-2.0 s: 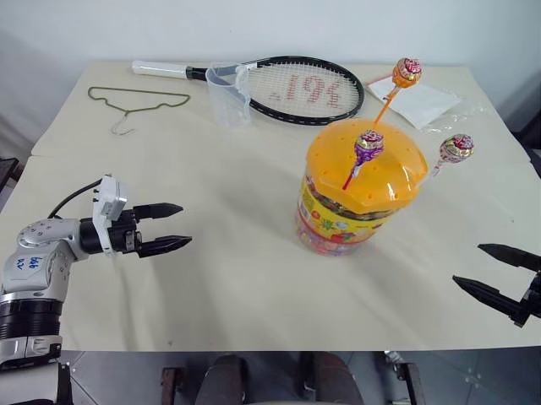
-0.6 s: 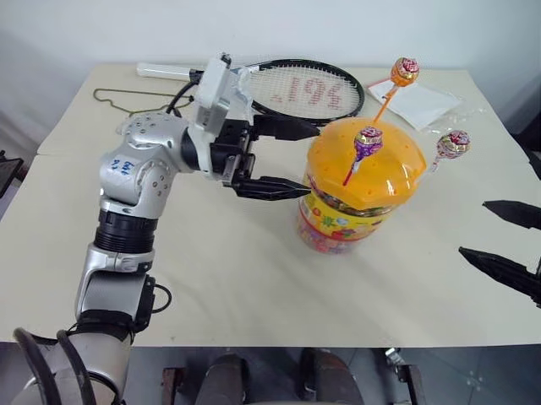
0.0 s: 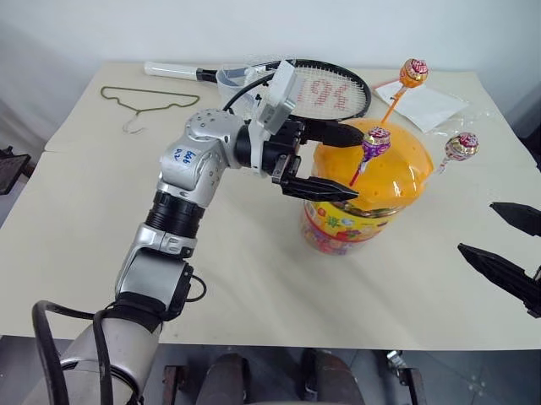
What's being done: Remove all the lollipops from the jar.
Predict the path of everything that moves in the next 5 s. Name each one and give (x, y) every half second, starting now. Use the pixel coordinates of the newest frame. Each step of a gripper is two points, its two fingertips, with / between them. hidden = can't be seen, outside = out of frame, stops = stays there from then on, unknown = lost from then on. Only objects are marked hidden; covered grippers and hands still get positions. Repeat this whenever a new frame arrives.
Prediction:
purple lollipop: (370, 154) (375, 156) (377, 61) (307, 117) (236, 174) (180, 219) (179, 219) (180, 219) (176, 221) stops
pink lollipop with white stick: (453, 154) (452, 154) (448, 153) (450, 153) (451, 154) (452, 154) (451, 154) (452, 154) (445, 153) (444, 152) (445, 144)
orange lollipop: (407, 86) (407, 86) (402, 85) (403, 86) (405, 86) (406, 86) (404, 86) (406, 86) (398, 84) stops
left gripper: (365, 138)/(359, 195) (372, 162)/(374, 172) (376, 68)/(380, 78) (306, 121)/(310, 129) (237, 174)/(239, 181) (180, 213)/(183, 219) (221, 136)/(243, 158) (265, 107)/(274, 142) (285, 75)/(278, 122) (258, 110)/(252, 155) (238, 131)/(232, 174)
right gripper: (489, 205)/(457, 246) (502, 203)/(466, 245) (508, 195)/(469, 236) (495, 197)/(460, 240) (483, 199)/(452, 243) (473, 199)/(445, 246) (493, 180)/(462, 229) (509, 174)/(468, 224) (487, 172)/(447, 217) (447, 151)/(419, 185) (418, 138)/(408, 151)

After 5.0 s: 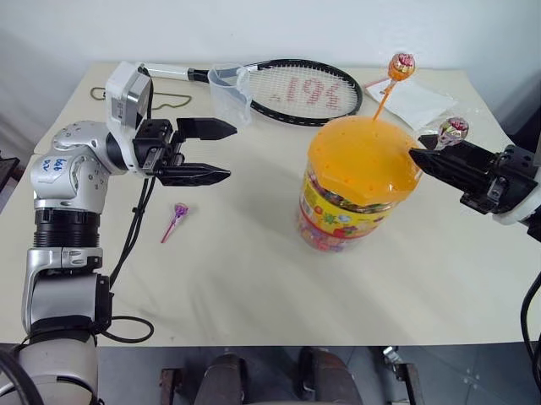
purple lollipop: (175, 221) (173, 222) (173, 222) (174, 222) (173, 222) (170, 224) stops
pink lollipop with white stick: (445, 144) (477, 117) (508, 177) (466, 236) (456, 239) (447, 241) (439, 242) (441, 243) (444, 245) (437, 239) (440, 240)
orange lollipop: (396, 82) (395, 82) (396, 82) (396, 83) (395, 82) (391, 81) (386, 79) (407, 43) (503, 25) (538, 216) (508, 235)
left gripper: (238, 131)/(232, 174) (238, 133)/(232, 176) (227, 137)/(223, 178) (220, 145)/(216, 186) (219, 147)/(215, 189) (218, 148)/(214, 191) (217, 149)/(212, 193) (215, 146)/(211, 192) (207, 145)/(204, 191) (194, 151)/(202, 184) (188, 175)/(200, 204)
right gripper: (418, 138)/(408, 151) (444, 114)/(441, 120) (486, 175)/(482, 178) (454, 235)/(451, 238) (436, 213)/(432, 220) (403, 152)/(392, 167) (370, 91)/(353, 114) (383, 52)/(374, 64) (474, 35)/(471, 40) (523, 218)/(522, 220) (495, 235)/(493, 239)

